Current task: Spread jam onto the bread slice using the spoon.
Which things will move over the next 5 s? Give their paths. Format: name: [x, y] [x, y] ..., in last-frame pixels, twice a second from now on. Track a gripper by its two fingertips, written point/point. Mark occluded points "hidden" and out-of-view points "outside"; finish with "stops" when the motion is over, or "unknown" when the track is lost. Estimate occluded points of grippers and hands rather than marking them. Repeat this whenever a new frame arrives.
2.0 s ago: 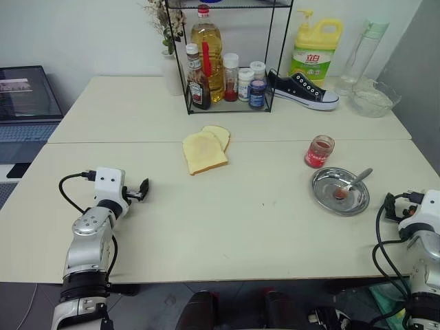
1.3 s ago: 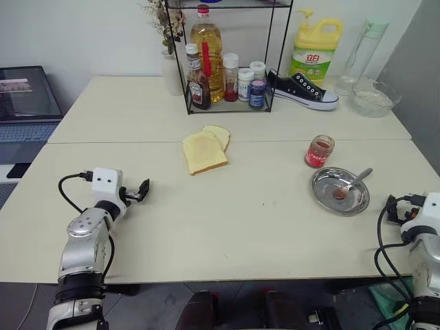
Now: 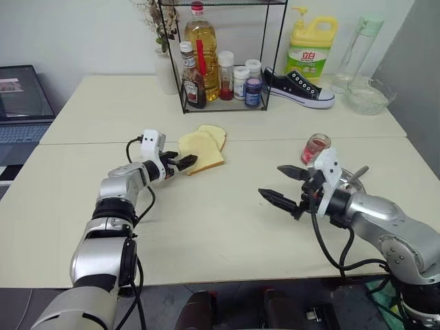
large bread slice: [201, 152] [201, 147] [222, 139] [247, 159] [235, 196] [232, 197] stops
metal spoon: [351, 184] [351, 184] [351, 184] [351, 184] [351, 184] [351, 184] [351, 184] [351, 184] [346, 181] [345, 181] [356, 154]
left gripper: [197, 157]/[179, 153] [191, 147]/[184, 148] [208, 132]/[205, 137] [234, 156]/[230, 160] [221, 204]/[213, 202] [208, 218]/[192, 205] [246, 196]/[234, 167] [282, 208]/[278, 173] [281, 210]/[276, 175] [280, 207]/[275, 171] [279, 186]/[268, 154]
right gripper: [258, 190]/[276, 167] [258, 185]/[278, 164] [266, 183]/[287, 164] [278, 191]/[299, 171] [287, 199]/[308, 180] [302, 195]/[326, 179] [357, 168]/[379, 169] [368, 164]/[371, 172] [350, 162]/[356, 173] [346, 166]/[349, 173] [358, 136]/[361, 143]

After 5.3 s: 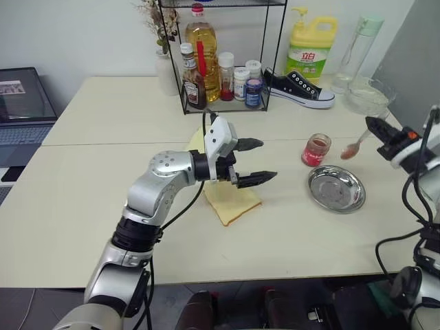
metal spoon: [362, 138] [342, 127] [324, 131] [321, 135] [325, 136] [332, 135] [336, 130] [341, 124] [349, 116] [308, 118] [249, 144]
left gripper: [278, 173]/[264, 143] [284, 163]/[268, 135] [289, 160]/[271, 132] [289, 161]/[271, 132] [289, 161]/[271, 132] [289, 159]/[272, 131] [289, 159]/[272, 129] [289, 158]/[272, 129] [285, 158]/[269, 128] [246, 177]/[229, 151] [207, 212]/[186, 191]
right gripper: [366, 118]/[368, 125] [344, 104]/[347, 112] [323, 108]/[325, 115] [320, 116]/[322, 121] [326, 119]/[328, 124] [337, 119]/[338, 124] [343, 113]/[344, 119] [350, 107]/[352, 113] [363, 100]/[365, 106] [322, 97]/[324, 102] [249, 123]/[251, 129]

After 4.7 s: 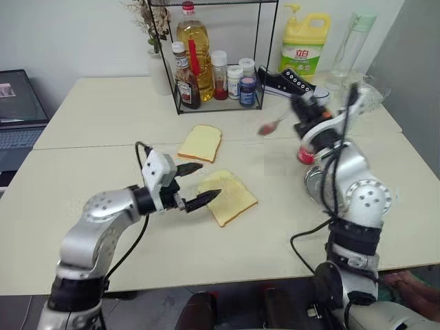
metal spoon: [279, 121] [235, 156] [219, 174] [215, 177] [220, 179] [228, 176] [232, 172] [229, 172] [227, 177] [228, 178] [243, 164]
left gripper: [222, 190]/[203, 166] [201, 220]/[180, 200] [200, 218]/[178, 199] [203, 216]/[179, 196] [205, 214]/[181, 195] [206, 212]/[183, 193] [206, 212]/[183, 193] [206, 214]/[184, 195] [207, 216]/[184, 197] [208, 217]/[184, 197] [208, 214]/[186, 194]
right gripper: [291, 96]/[294, 102] [230, 137]/[232, 142] [209, 157]/[211, 162] [202, 161]/[205, 165] [207, 163]/[210, 167] [216, 160]/[218, 164] [227, 154]/[228, 158] [227, 153]/[228, 157] [224, 159]/[226, 163] [225, 160]/[228, 164] [242, 146]/[244, 151]

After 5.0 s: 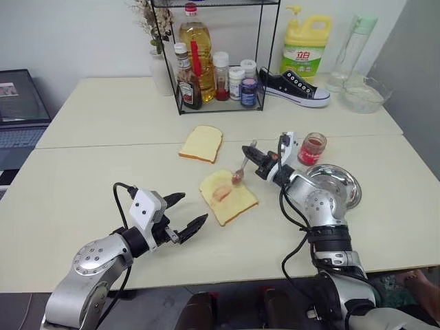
metal spoon: [243, 164] [226, 182] [242, 175] [243, 175] [240, 180] [241, 181] [226, 178] [232, 166] [279, 149] [354, 169] [360, 177]
left gripper: [208, 214]/[186, 194] [208, 216]/[186, 197] [209, 215]/[186, 195] [209, 217]/[187, 197] [206, 218]/[184, 198] [206, 215]/[185, 194] [206, 217]/[184, 197] [206, 212]/[184, 192] [229, 200]/[212, 173] [288, 211]/[280, 179] [296, 215]/[288, 184]
right gripper: [242, 146]/[244, 151] [223, 164]/[225, 168] [239, 158]/[241, 162] [239, 157]/[241, 162] [237, 163]/[239, 167] [238, 164]/[240, 168] [224, 161]/[226, 165] [231, 148]/[232, 153] [281, 127]/[283, 133] [360, 153]/[361, 159] [368, 164]/[371, 169]

